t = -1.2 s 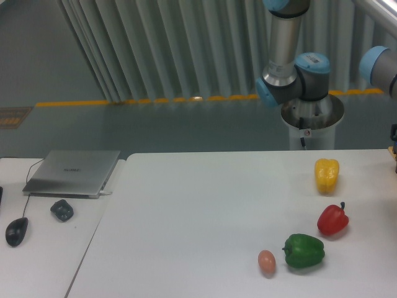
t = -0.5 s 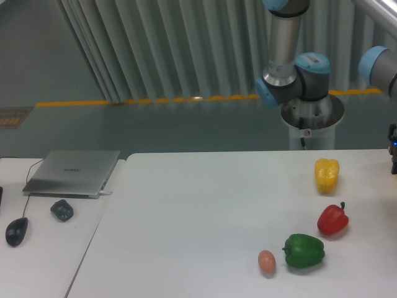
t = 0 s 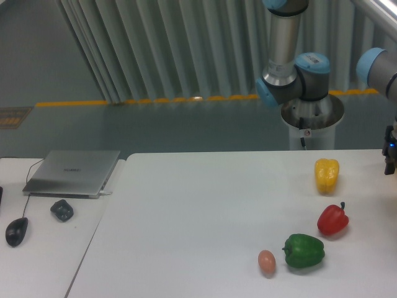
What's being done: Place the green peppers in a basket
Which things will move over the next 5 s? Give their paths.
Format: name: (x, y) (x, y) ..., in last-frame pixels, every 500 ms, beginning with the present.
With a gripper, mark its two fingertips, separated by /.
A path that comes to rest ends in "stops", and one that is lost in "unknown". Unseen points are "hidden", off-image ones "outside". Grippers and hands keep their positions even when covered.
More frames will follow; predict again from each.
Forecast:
gripper: outside/(390, 175) outside/(381, 175) (361, 213)/(344, 188) (337, 241)/(325, 214) (329, 265)/(316, 236) (322, 263)/(309, 235) (325, 254)/(311, 227) (322, 258)/(306, 231) (322, 262)/(305, 236) (321, 259)/(307, 240) (322, 251)/(310, 235)

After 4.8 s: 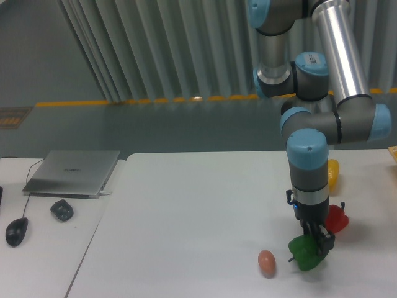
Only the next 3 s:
green bell pepper: (307, 253) (314, 246) (351, 225) (391, 203) hidden hidden hidden
gripper: (322, 252)/(310, 235) (322, 249)/(310, 235) (357, 226)/(343, 212) outside outside outside outside

